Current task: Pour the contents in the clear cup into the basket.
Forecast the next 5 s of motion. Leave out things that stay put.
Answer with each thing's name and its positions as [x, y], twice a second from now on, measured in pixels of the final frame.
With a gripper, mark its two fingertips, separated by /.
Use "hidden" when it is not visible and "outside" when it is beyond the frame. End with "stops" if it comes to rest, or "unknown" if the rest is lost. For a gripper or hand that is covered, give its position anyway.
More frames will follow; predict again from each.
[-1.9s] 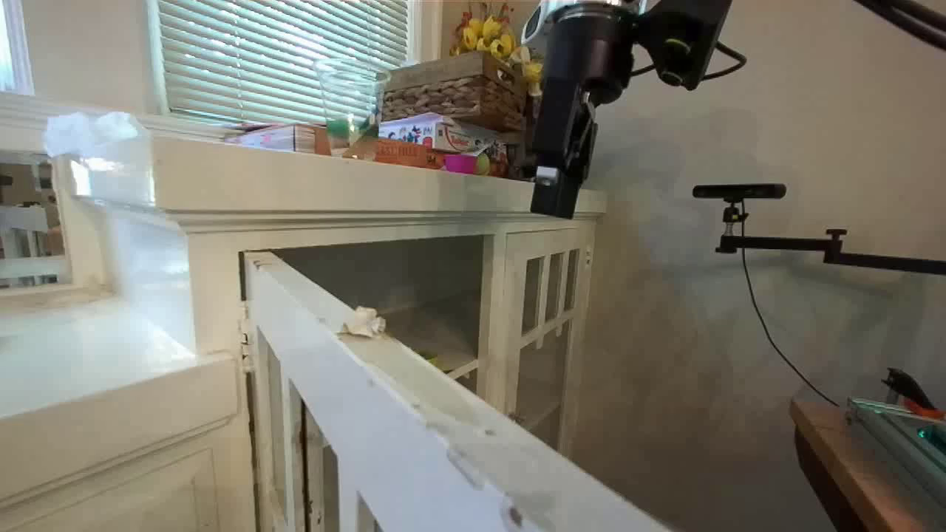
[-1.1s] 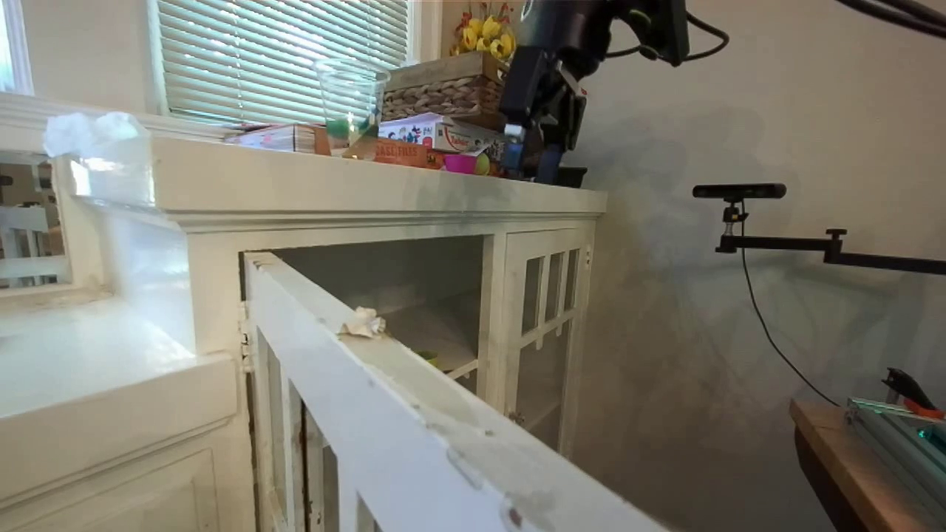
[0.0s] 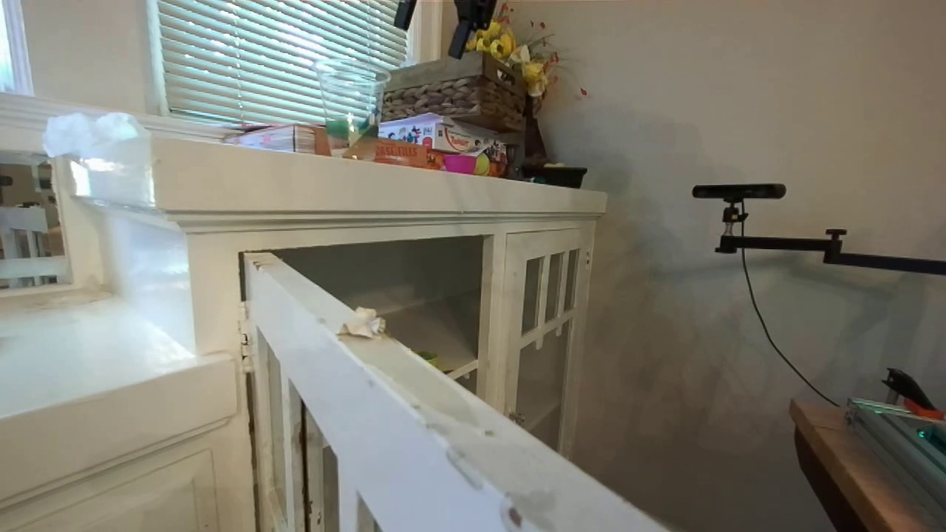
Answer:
clear plastic cup: [352, 108] [352, 108] [352, 108] [352, 108] [344, 105] [342, 108] [344, 88] [377, 59] [415, 28] [448, 3] [475, 3]
small tan wooden piece: [361, 140] [361, 140] [361, 140] [361, 140] [352, 137] [354, 133] [357, 115] [387, 77] [421, 37] [452, 5] [479, 6]
gripper: [453, 56]/[403, 29] [423, 70]/[370, 46] [406, 86]/[351, 65] [400, 99]/[346, 81] [383, 108]/[358, 100] [368, 94]/[364, 92] [370, 77]/[366, 75] outside outside outside outside

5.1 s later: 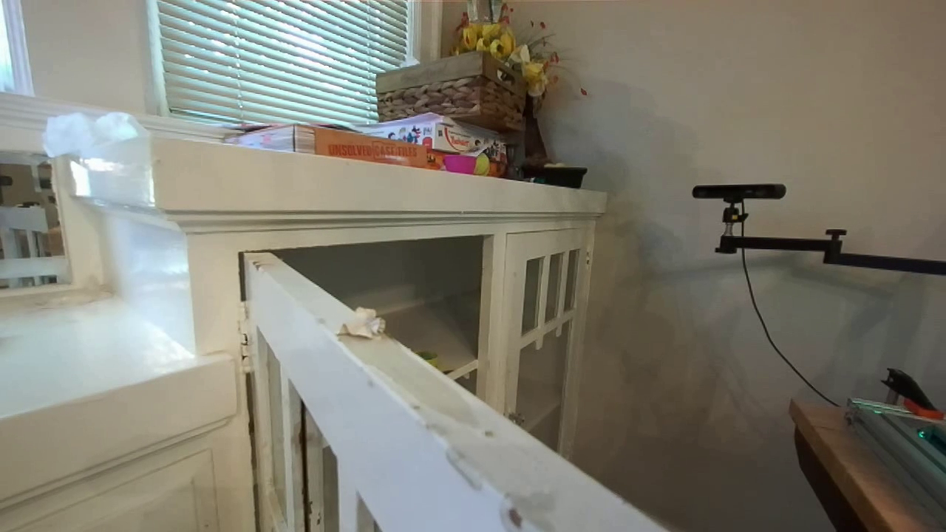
clear plastic cup: [479, 3] [505, 3] [527, 7] [532, 12] [533, 13] [536, 13] [539, 12] [538, 12] [537, 12] hidden hidden
small tan wooden piece: [483, 6] [508, 7] [527, 16] [531, 25] [531, 27] [533, 27] [535, 27] [533, 26] [530, 25] hidden hidden

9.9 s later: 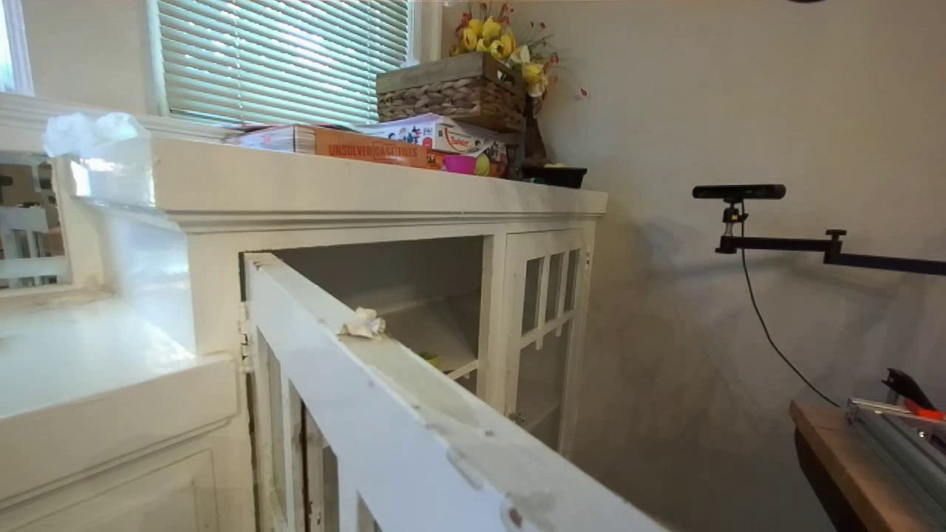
clear plastic cup: hidden hidden hidden hidden [396, 21] [370, 36] [342, 28] [312, 24] [291, 44] [276, 67] [273, 86]
gripper: outside outside outside outside outside [399, 17]/[395, 16] [374, 6]/[370, 4] outside [322, 17]/[318, 15] [310, 42]/[305, 40] [308, 67]/[303, 65]

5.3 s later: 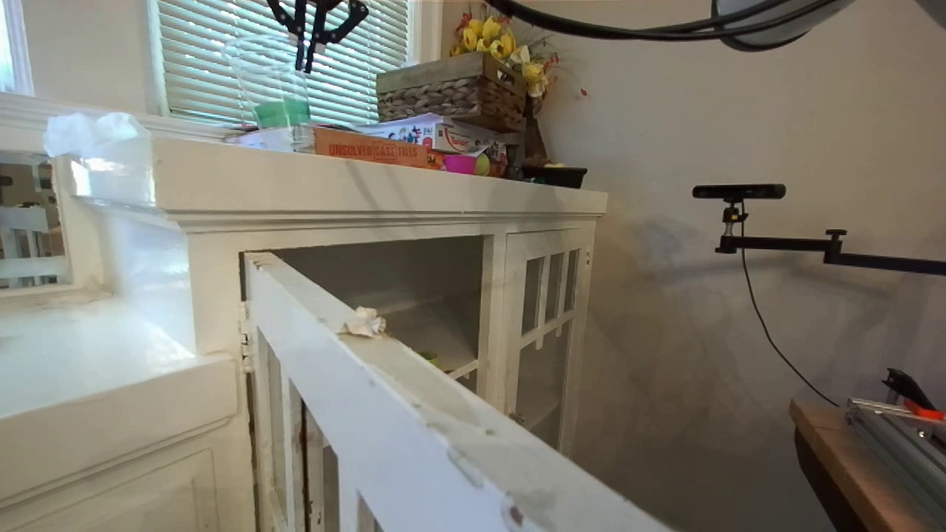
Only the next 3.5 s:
clear plastic cup: [273, 93] [276, 97] [276, 98] [279, 99] [282, 100] [287, 102] stops
gripper: [308, 72]/[304, 71] [309, 78]/[304, 77] [310, 78]/[305, 77] [310, 78]/[305, 77] [319, 81]/[300, 75] [328, 82]/[293, 72] [357, 45]/[291, 22] outside

